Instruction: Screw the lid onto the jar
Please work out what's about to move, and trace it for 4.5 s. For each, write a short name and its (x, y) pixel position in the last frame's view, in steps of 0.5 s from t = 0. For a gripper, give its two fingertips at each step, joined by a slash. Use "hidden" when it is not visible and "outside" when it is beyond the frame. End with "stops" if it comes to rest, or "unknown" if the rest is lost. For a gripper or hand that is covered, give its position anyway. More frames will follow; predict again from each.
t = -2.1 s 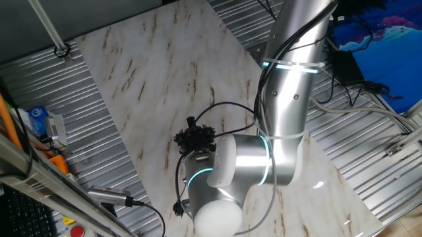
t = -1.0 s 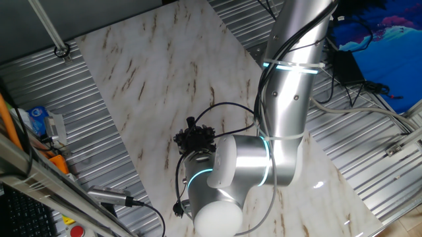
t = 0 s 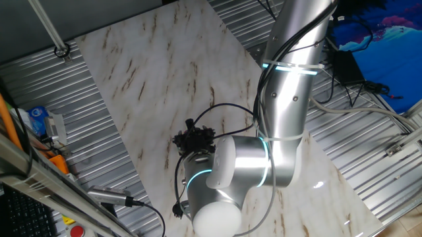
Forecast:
gripper: (201, 128)/(183, 132) (204, 128)/(181, 133) (203, 127)/(180, 133) (204, 127)/(177, 135) (204, 127)/(175, 136) (203, 126)/(174, 136) (202, 126)/(174, 135) (201, 124)/(173, 134) stops

